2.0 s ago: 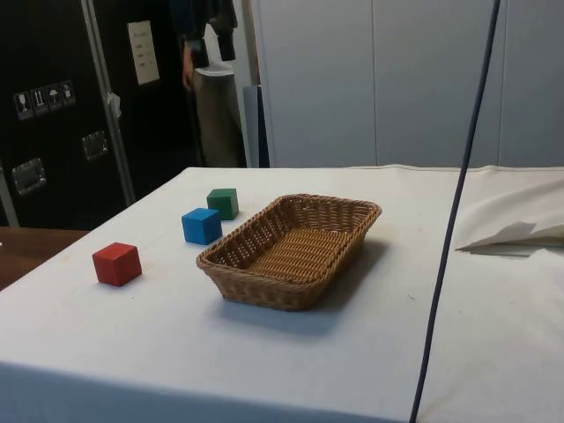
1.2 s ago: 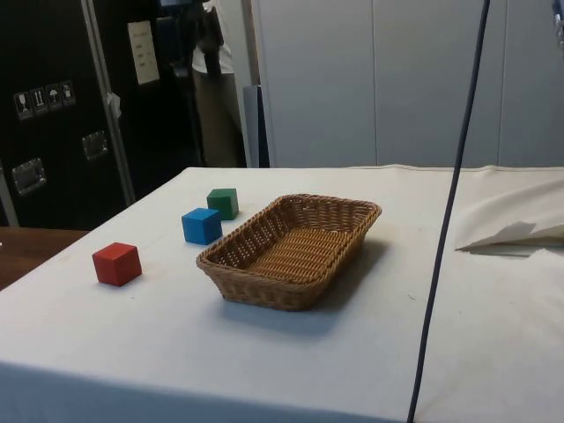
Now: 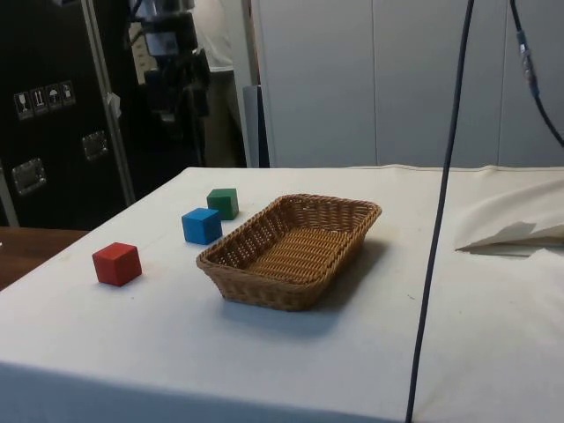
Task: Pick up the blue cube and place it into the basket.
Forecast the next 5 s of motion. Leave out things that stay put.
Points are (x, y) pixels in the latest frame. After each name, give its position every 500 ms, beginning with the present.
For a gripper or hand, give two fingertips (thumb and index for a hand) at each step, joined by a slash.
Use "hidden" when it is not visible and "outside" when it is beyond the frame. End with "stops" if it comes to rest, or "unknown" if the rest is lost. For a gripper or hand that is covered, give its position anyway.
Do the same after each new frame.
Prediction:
robot gripper: (175, 137)/(203, 115) (171, 164)/(199, 141) (172, 178)/(200, 155) (176, 198)/(203, 175) (178, 222)/(205, 197) (183, 230)/(209, 205) (191, 229)/(215, 206) (187, 231)/(212, 207) (188, 232)/(211, 209) (192, 231)/(210, 211) (195, 231)/(210, 213)

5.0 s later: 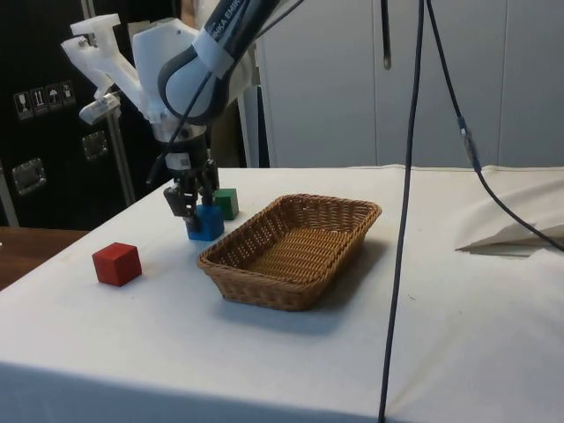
blue cube: (204, 222) (199, 194) (197, 166) (197, 140) (205, 125) (217, 125) (231, 128) (247, 135) (263, 143) (275, 150) (283, 167)
robot gripper: (196, 231)/(210, 213) (189, 203)/(204, 185) (187, 174)/(202, 156) (188, 146)/(203, 129) (195, 131)/(209, 114) (207, 132)/(220, 114) (222, 136)/(234, 116) (238, 145)/(250, 123) (254, 153)/(266, 130) (267, 160)/(278, 136) (275, 177)/(287, 153)
human hand: outside outside outside outside outside (169, 71)/(159, 74) (171, 73)/(157, 74) (178, 77)/(169, 80) (185, 81)/(180, 86) (188, 83)/(185, 90) (186, 84)/(183, 90)

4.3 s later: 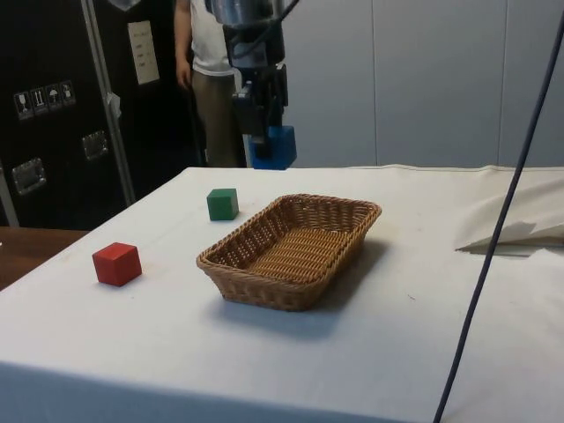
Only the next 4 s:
blue cube: (272, 148) (280, 157) (288, 183) (290, 213) (293, 246) (293, 253) stops
robot gripper: (264, 158)/(276, 134) (272, 167)/(283, 143) (280, 193)/(291, 169) (282, 223)/(293, 199) (285, 255)/(296, 230) (281, 261)/(300, 232) (276, 257)/(298, 227) (264, 227)/(288, 198) (241, 202)/(267, 174)

